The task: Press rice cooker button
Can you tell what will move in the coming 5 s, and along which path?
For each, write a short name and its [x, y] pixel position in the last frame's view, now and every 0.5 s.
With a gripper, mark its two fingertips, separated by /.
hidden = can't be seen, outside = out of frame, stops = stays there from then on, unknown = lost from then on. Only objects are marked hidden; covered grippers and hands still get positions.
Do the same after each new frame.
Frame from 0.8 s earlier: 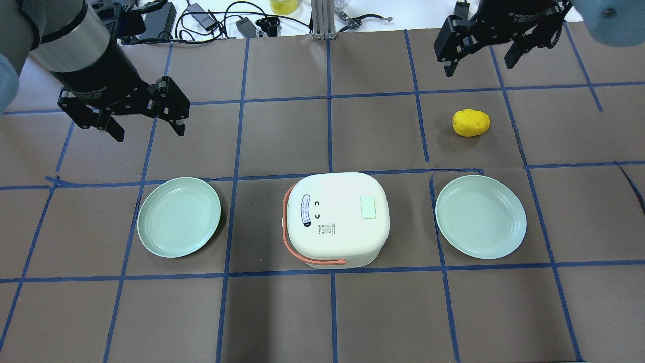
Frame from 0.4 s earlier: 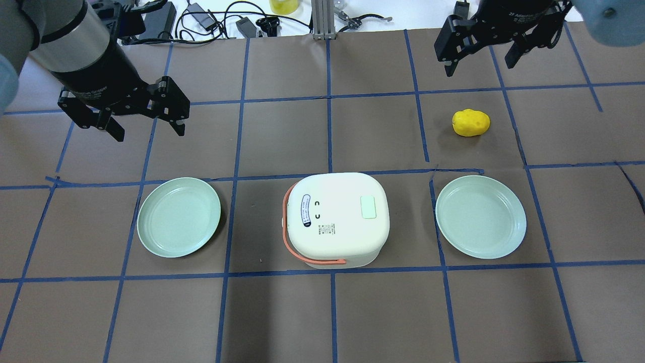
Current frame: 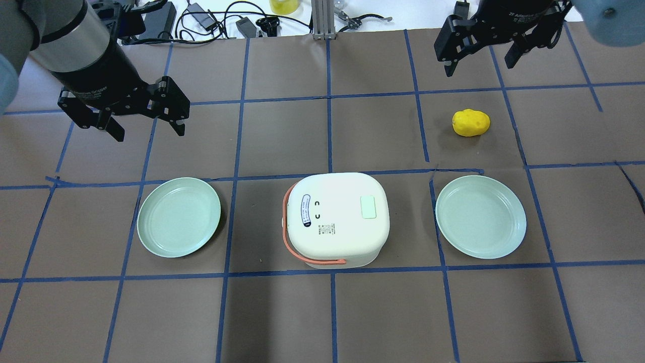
robot's right gripper: [450, 71]/[506, 64] [450, 72]/[506, 65] [451, 72]/[506, 65] [452, 78]/[499, 72] [436, 125]/[437, 125] [395, 171]/[395, 171] [376, 196]/[376, 196] [373, 200]/[373, 200] stops

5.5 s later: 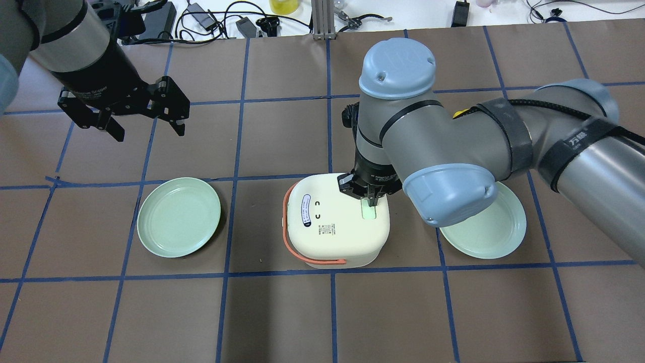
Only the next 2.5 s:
white rice cooker lid: [338, 215] [338, 214] [325, 207] [299, 197] [294, 197] [289, 197]
robot's right gripper: [372, 201]/[373, 201] [372, 201]/[372, 201] [373, 172]/[400, 169] [410, 111]/[464, 107] [446, 79]/[503, 78] [452, 77]/[509, 76]

